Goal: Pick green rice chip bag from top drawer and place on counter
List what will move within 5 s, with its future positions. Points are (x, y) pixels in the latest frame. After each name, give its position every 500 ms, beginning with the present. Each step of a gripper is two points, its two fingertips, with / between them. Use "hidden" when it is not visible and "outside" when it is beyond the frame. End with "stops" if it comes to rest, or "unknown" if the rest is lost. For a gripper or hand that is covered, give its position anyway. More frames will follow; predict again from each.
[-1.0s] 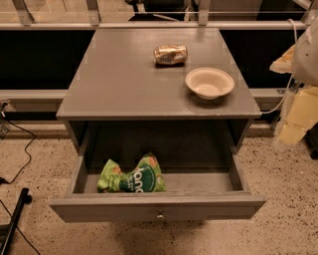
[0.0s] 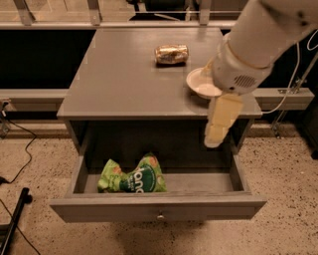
green rice chip bag: (133, 178) (133, 178) (133, 178) (133, 178) (133, 178) (133, 178) (133, 179) (130, 177) (127, 171) (123, 149) (118, 129)
robot gripper with yellow fingers: (211, 145)/(204, 80) (174, 174)/(172, 118) (162, 183)/(161, 130) (147, 188)/(146, 142) (138, 191)/(137, 153) (136, 193)/(135, 163) (136, 194)/(135, 172) (134, 190)/(133, 178) (131, 182)/(130, 174) (131, 159)/(129, 151) (129, 136)/(127, 127)

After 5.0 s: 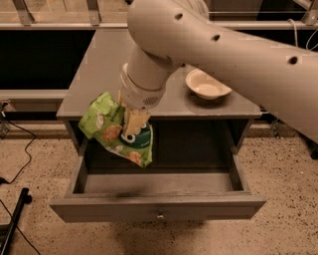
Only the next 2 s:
green rice chip bag: (118, 129) (121, 97) (124, 75) (123, 75) (120, 82)
robot gripper with yellow fingers: (129, 136)/(127, 127) (132, 102)/(130, 93) (134, 78)/(132, 71) (133, 78)/(132, 66) (134, 84)/(132, 60)

